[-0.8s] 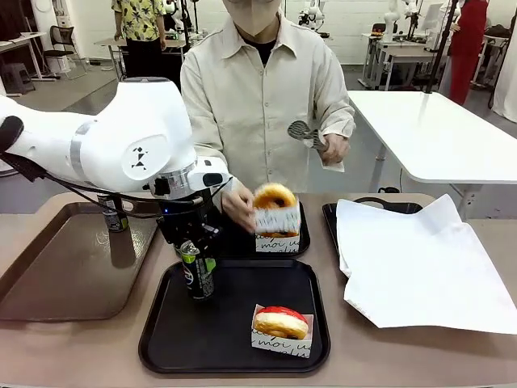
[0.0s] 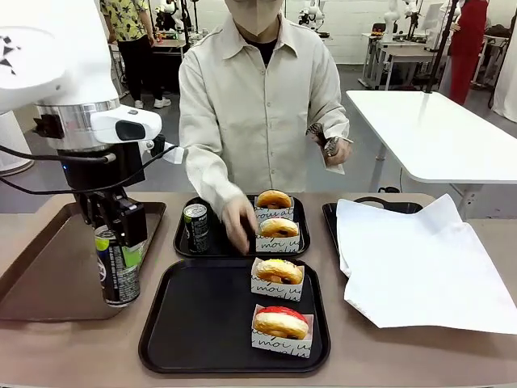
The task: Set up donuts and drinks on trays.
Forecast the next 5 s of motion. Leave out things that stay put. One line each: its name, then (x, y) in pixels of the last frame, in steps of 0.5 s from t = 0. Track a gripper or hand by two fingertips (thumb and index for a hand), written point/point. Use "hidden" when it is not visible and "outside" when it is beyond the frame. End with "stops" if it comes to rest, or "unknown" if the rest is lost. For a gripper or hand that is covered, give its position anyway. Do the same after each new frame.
black and green drink can: (118, 267) (167, 259) (195, 276) stops
metal tongs: (325, 141) (317, 141) (301, 137) (299, 140) (304, 143) (311, 146) (317, 149) (318, 151) (317, 154) (315, 158) (315, 158)
hand on the right: (330, 156)/(327, 162) (313, 160)/(309, 165) (301, 154)/(296, 161) (299, 157)/(294, 164) (304, 159)/(300, 166) (312, 160)/(307, 168) (318, 162)/(313, 170) (318, 164)/(313, 172) (319, 167)/(313, 174) stops
robot's left gripper: (133, 264)/(114, 252) (179, 257)/(158, 247) (207, 276)/(188, 266) (210, 279)/(180, 261) (212, 267)/(181, 249) (179, 229)/(145, 213) (127, 220)/(88, 208) (128, 221)/(90, 209) (105, 188)/(72, 194) outside outside

